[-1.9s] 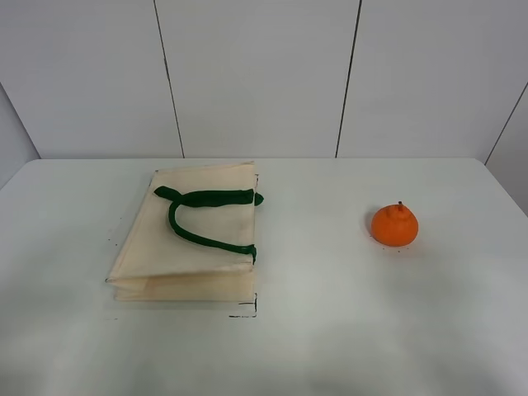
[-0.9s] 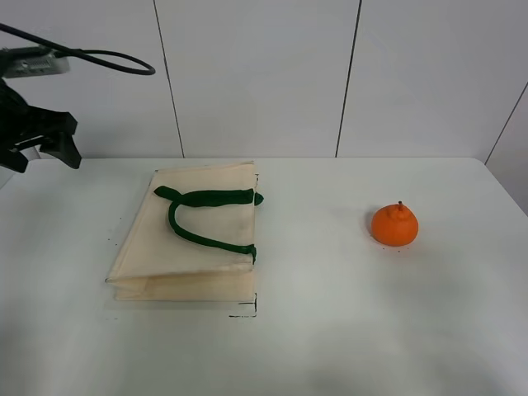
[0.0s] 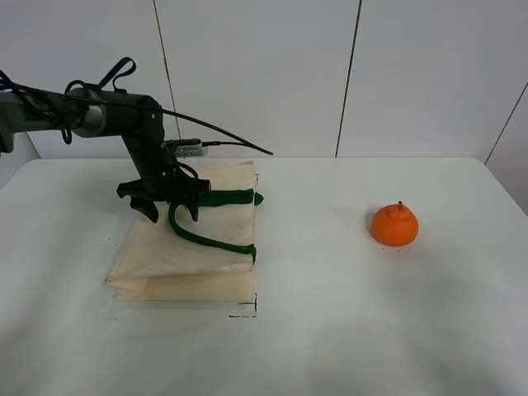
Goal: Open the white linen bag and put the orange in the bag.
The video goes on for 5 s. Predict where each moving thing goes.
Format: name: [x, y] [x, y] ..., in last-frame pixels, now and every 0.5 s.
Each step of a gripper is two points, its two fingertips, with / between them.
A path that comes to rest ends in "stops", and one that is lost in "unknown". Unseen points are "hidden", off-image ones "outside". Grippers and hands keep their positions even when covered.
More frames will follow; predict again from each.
white linen bag with green handles: [190, 233] [190, 233] [190, 233] [189, 227] [193, 219] [202, 217] [199, 211] stops
orange: [394, 225] [394, 225] [394, 225] [394, 225] [394, 225] [394, 225] [394, 225] [394, 225] [395, 225] [395, 223] [376, 154]
left gripper: [155, 222]/[196, 220] [165, 229]/[184, 227] [170, 223]/[176, 221] [156, 144]/[162, 143] [155, 89]/[162, 89] [167, 74]/[174, 74] [151, 62]/[158, 62] [151, 62]/[158, 62] [151, 62]/[159, 62] [152, 62]/[159, 62] [150, 58]/[157, 58]
right gripper: outside outside outside outside outside outside [473, 236]/[506, 236] [399, 204]/[451, 198] [386, 221]/[425, 214] [394, 223]/[407, 210] [374, 156]/[383, 140]

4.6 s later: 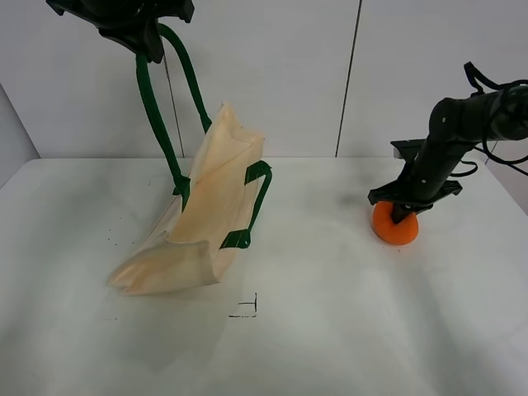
white linen bag with green handles: [199, 211] [199, 210] [199, 210] [199, 211] [201, 212] [208, 215] stops
orange: [395, 223] [374, 145] [273, 121] [230, 177] [219, 186] [206, 224] [196, 229] stops
right gripper: [395, 223]/[405, 210] [371, 147]/[380, 131] [269, 126]/[278, 109] [226, 177]/[233, 163] [215, 186]/[219, 171] [196, 199]/[239, 199] [276, 176]/[323, 161] [328, 163]/[377, 152] [381, 150]/[432, 144] [450, 219]/[506, 216] [504, 312]/[526, 314]

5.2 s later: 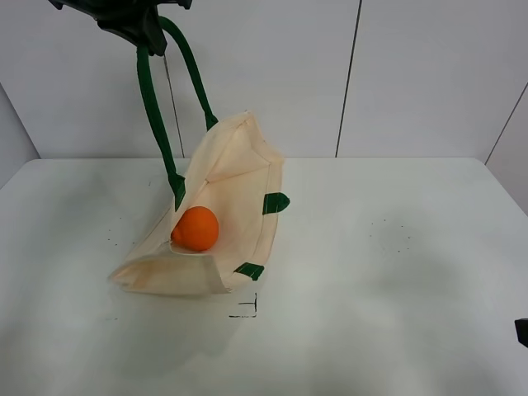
white linen bag with green handles: [210, 216] [211, 217] [214, 231] [214, 238] stops
left gripper: [154, 55]/[162, 55] [155, 57]/[163, 57] [178, 105]/[184, 106] [191, 157]/[209, 159] [173, 177]/[208, 181] [122, 174]/[162, 178] [68, 182]/[113, 182] [22, 186]/[76, 186] outside outside outside

